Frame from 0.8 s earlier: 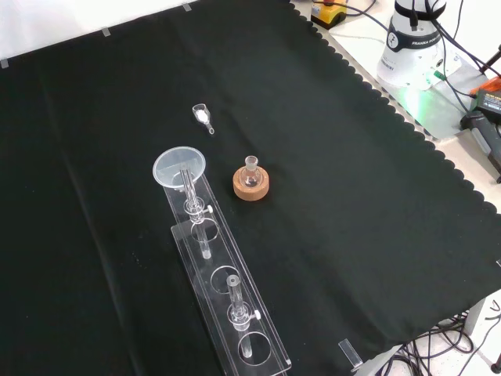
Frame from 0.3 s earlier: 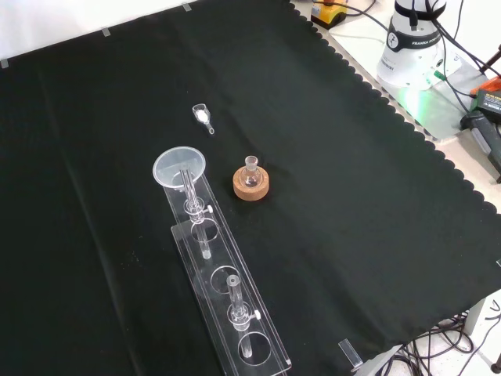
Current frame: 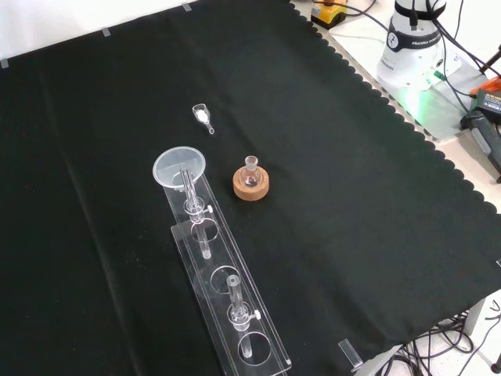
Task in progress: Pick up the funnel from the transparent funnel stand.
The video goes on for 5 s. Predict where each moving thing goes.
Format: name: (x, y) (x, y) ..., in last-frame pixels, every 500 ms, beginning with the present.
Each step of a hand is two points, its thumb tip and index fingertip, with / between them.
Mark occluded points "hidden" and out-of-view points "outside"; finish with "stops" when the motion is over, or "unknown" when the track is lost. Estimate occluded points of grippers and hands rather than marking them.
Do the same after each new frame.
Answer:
white and black robot hand: outside outside outside (206, 53)/(115, 11) (187, 97)/(94, 64) (185, 130)/(94, 109) (200, 148)/(110, 135) (215, 167)/(127, 160) (220, 178)/(134, 175) (219, 185)/(135, 181) (217, 191)/(137, 184)

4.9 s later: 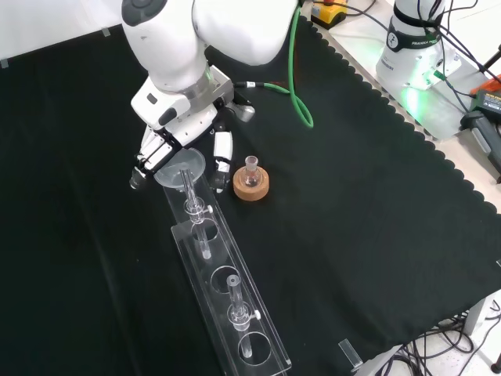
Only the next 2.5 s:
translucent plastic funnel: (179, 170) (182, 165) (186, 160) (176, 119) (199, 60) (236, 19)
white and black robot hand: (218, 191)/(135, 186) (213, 189)/(143, 179) (209, 187)/(150, 173) (200, 151)/(138, 125) (223, 92)/(161, 65) (261, 45)/(200, 25)

